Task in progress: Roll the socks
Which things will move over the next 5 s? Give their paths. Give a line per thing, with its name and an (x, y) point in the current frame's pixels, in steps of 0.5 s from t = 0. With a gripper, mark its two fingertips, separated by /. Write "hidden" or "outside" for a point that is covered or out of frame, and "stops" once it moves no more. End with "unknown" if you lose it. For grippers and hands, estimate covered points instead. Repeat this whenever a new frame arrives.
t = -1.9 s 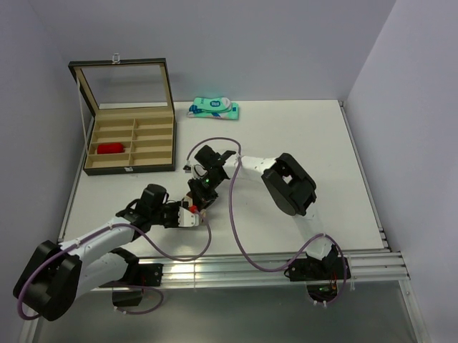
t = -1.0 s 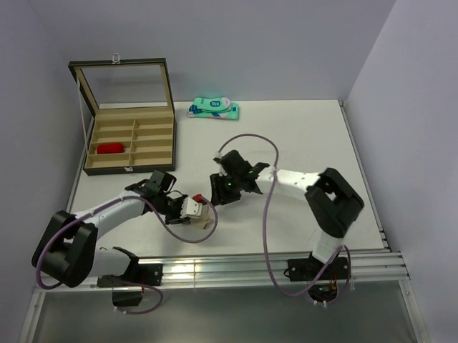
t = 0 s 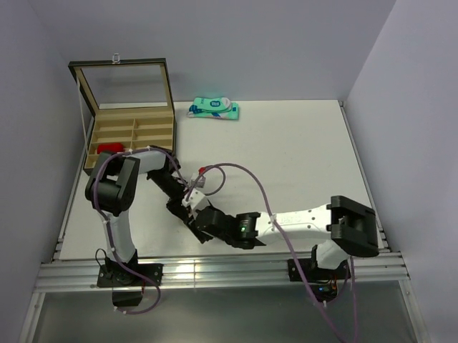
beige and brown sock: hidden (192, 212) (191, 212) (188, 211) (190, 209) (193, 203) (197, 203) (200, 205) (202, 205) (203, 207) (205, 210)
robot's left gripper: (190, 219)/(189, 222) (189, 220)/(188, 222) (188, 220)/(188, 222) (190, 205)/(190, 209) (182, 189)/(184, 194) (170, 171)/(175, 180) (184, 192)/(186, 205) (192, 197)/(192, 210) (197, 201)/(196, 211) (197, 204)/(197, 211) (200, 207)/(199, 213)
robot's right gripper: (193, 228)/(203, 217) (190, 230)/(199, 218) (195, 223)/(196, 222) (197, 216)/(198, 215) (196, 213)/(197, 212) (197, 203)/(198, 203) (199, 202)/(200, 201) (200, 204)/(200, 204) (200, 204)/(201, 204) (201, 203)/(209, 201) (227, 194)/(237, 193)

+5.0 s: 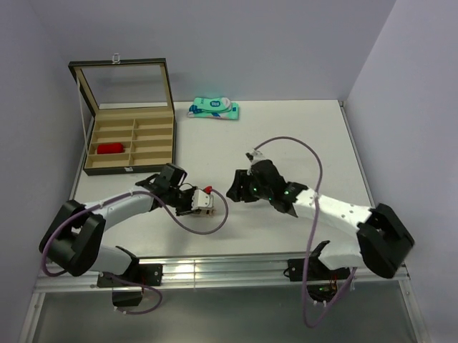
beige and brown sock: (205, 210) (203, 207) (195, 213) (188, 216) (187, 216) (186, 216) (185, 214) (185, 214) (185, 213) (186, 210) (169, 170)
robot's left gripper: (200, 207)/(199, 213) (200, 207)/(199, 212) (199, 211)/(198, 216) (196, 218)/(195, 222) (196, 219)/(195, 222) (195, 218)/(195, 221) (190, 210)/(191, 212) (186, 207)/(188, 212) (179, 203)/(180, 209) (168, 187)/(171, 192) (140, 150)/(145, 152)
robot's right gripper: (227, 194)/(237, 193) (214, 212)/(225, 206) (203, 217)/(215, 205) (195, 226)/(206, 212) (195, 228)/(203, 217) (196, 225)/(201, 219) (193, 220)/(198, 214) (191, 219)/(196, 214) (192, 218)/(197, 213) (197, 217)/(202, 212) (183, 180)/(188, 175)

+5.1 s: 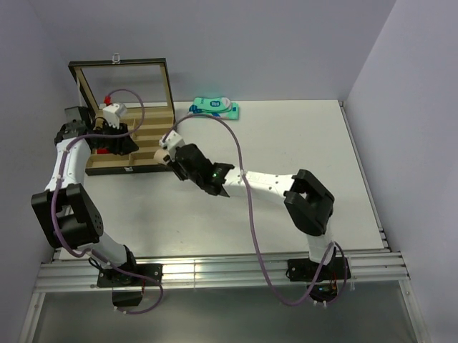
beige and brown sock: (162, 156) (153, 146) (147, 144) (145, 150) (147, 156) (150, 158) (153, 160) (156, 161) (159, 166) stops
compartment box with glass lid: (127, 121) (127, 121) (127, 121) (127, 121) (127, 121) (127, 121) (127, 122) (129, 123) (131, 127) stops
robot's left gripper: (132, 145)/(138, 147) (111, 132)/(117, 133) (110, 134)/(116, 135) (111, 135)/(117, 136) (111, 132)/(117, 133) (111, 129)/(117, 130) (114, 128)/(119, 129) stops
robot's right gripper: (175, 165)/(180, 160) (165, 152)/(169, 146) (159, 150)/(162, 144) (156, 154)/(159, 148) (158, 161)/(160, 155) (160, 162)/(163, 156) (164, 162)/(167, 156) (166, 165)/(168, 160) (169, 172)/(171, 167) (167, 174)/(170, 169) (166, 174)/(170, 170)

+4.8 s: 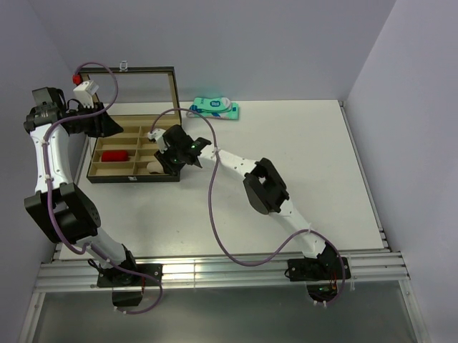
robot's left gripper: (117, 128)/(123, 129) (117, 128)/(123, 128) (119, 128)/(125, 128) (121, 128)/(127, 129) (147, 155)/(152, 155) (152, 158)/(156, 157) (154, 162)/(158, 161) (156, 164)/(160, 164) stops
robot's right gripper: (166, 174)/(170, 170) (165, 174)/(169, 170) (165, 174)/(170, 171) (165, 173)/(170, 170) (165, 173)/(169, 169) (165, 173)/(169, 169) (165, 173)/(169, 169) (166, 174)/(173, 168) (167, 176)/(176, 168) (169, 177)/(178, 167) (184, 185)/(193, 175)

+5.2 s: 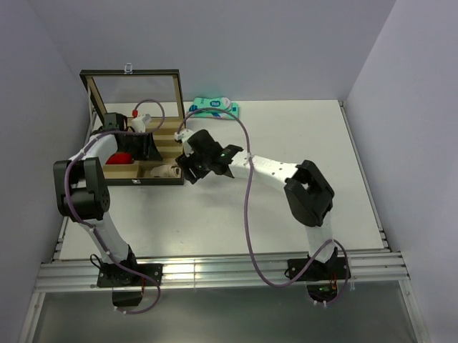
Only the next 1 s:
robot's left gripper: (157, 159)/(162, 159) (144, 136)/(151, 137) (147, 143)/(155, 147)
robot's right gripper: (186, 178)/(197, 168) (212, 166)/(230, 161) (240, 157)/(262, 157)

